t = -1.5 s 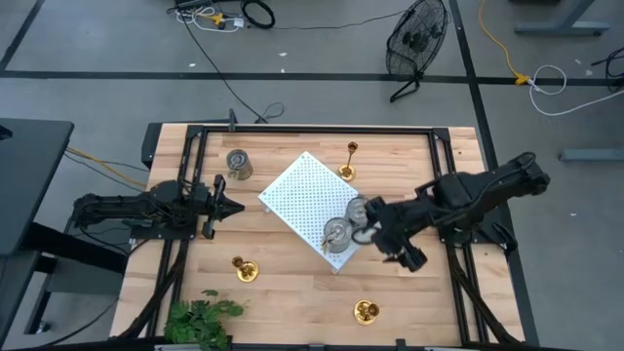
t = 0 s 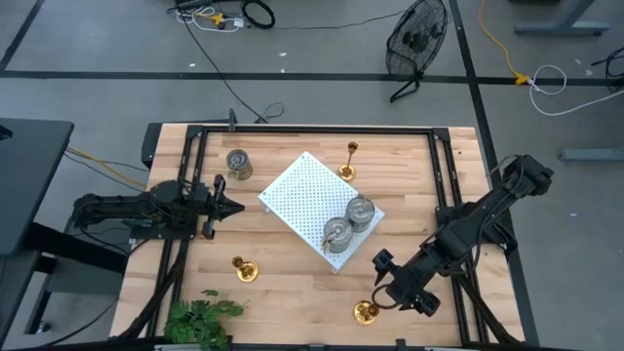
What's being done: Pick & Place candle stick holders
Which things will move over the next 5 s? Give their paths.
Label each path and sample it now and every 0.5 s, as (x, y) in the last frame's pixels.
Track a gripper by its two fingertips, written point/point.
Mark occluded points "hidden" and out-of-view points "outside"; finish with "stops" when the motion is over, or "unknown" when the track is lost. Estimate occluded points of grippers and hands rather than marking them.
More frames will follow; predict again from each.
robot's right gripper: (400, 310)/(377, 286) (400, 307)/(379, 283) (394, 312)/(374, 287) (392, 313)/(372, 289) (389, 313)/(370, 288) (384, 321)/(364, 296) (382, 327)/(362, 302) (378, 327)/(361, 306) (375, 324)/(363, 308) (373, 321)/(365, 311) (371, 318)/(367, 313)

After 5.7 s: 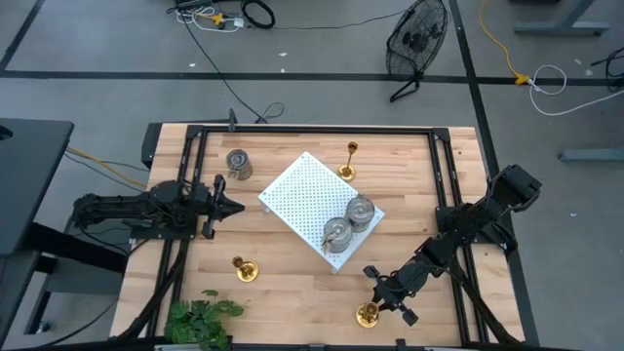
short gold candlestick holder: (368, 314) (367, 321) (362, 324) (356, 321) (344, 287) (334, 242) (326, 194) (316, 165) (305, 160) (296, 162) (291, 164)
robot's right gripper: (369, 317)/(368, 315) (367, 322)/(366, 321) (362, 332)/(361, 330) (356, 324)/(355, 323) (346, 289)/(345, 286) (338, 242)/(337, 240) (327, 189)/(326, 188) (318, 158)/(318, 157) (302, 154)/(302, 153) (292, 157)/(292, 156) (289, 158)/(289, 157)

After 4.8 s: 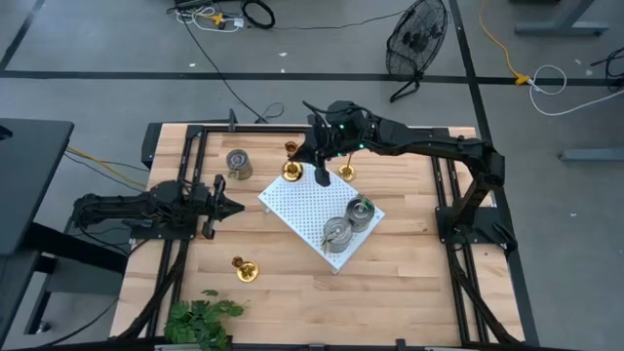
short gold candlestick holder: (292, 163) (291, 165) (291, 165) (293, 163) (297, 159) (301, 154) (304, 153) (306, 153) (308, 153) stops
robot's right gripper: (290, 158)/(290, 157) (289, 161)/(289, 160) (289, 163)/(289, 162) (290, 156)/(290, 155) (293, 154)/(293, 153) (298, 149)/(298, 148) (302, 149)/(302, 148) (305, 149)/(305, 148) (307, 151)/(307, 150) stops

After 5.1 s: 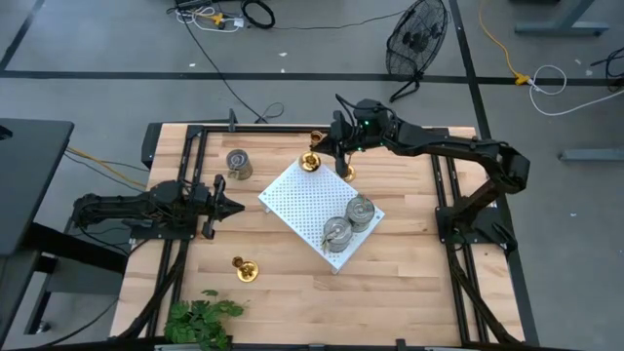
robot's right gripper: (311, 149)/(311, 148) (309, 154)/(309, 153) (310, 157)/(310, 156) (309, 155)/(309, 154) (307, 157)/(307, 156) (307, 157)/(307, 155) (308, 158)/(308, 152) (307, 162)/(308, 148) (312, 161)/(313, 144) (315, 161)/(318, 144) (326, 156)/(332, 136)

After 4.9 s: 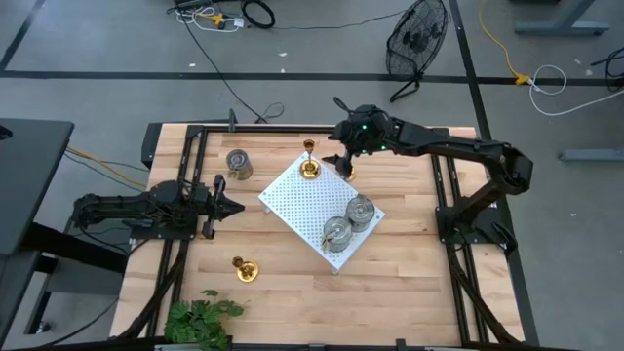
tall gold candlestick holder: (348, 163) (348, 163) (348, 163) (348, 163) (348, 163) (348, 163) (349, 160) (351, 158) (356, 147) (363, 136) (365, 136)
robot's right gripper: (322, 159)/(328, 140) (339, 151)/(347, 133) (344, 162)/(351, 144) (343, 158)/(349, 143) (344, 155)/(347, 145) (344, 154)/(347, 147) (345, 152)/(347, 145) (347, 148)/(350, 140) (352, 133)/(354, 125) (360, 123)/(364, 114) (360, 128)/(363, 119)

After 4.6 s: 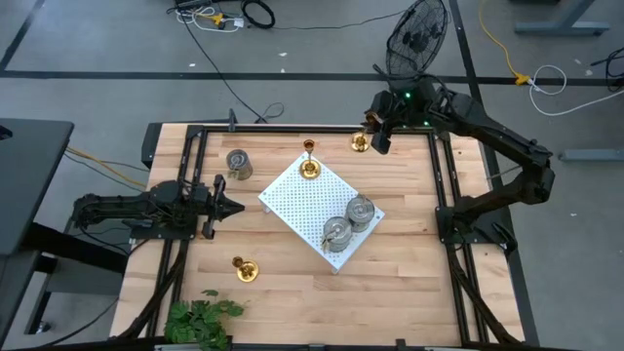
tall gold candlestick holder: (365, 134) (365, 136) (365, 138) (365, 139) (367, 140) (368, 141) (368, 141) (367, 139) (367, 137) (352, 147) (337, 165)
robot's right gripper: (361, 124)/(364, 116) (360, 128)/(363, 119) (361, 130)/(364, 121) (361, 130)/(364, 121) (363, 132)/(366, 123) (364, 134)/(366, 125) (363, 134)/(366, 125) (364, 137)/(366, 128) (359, 133)/(361, 123) (348, 140)/(349, 130) (336, 158)/(335, 148)

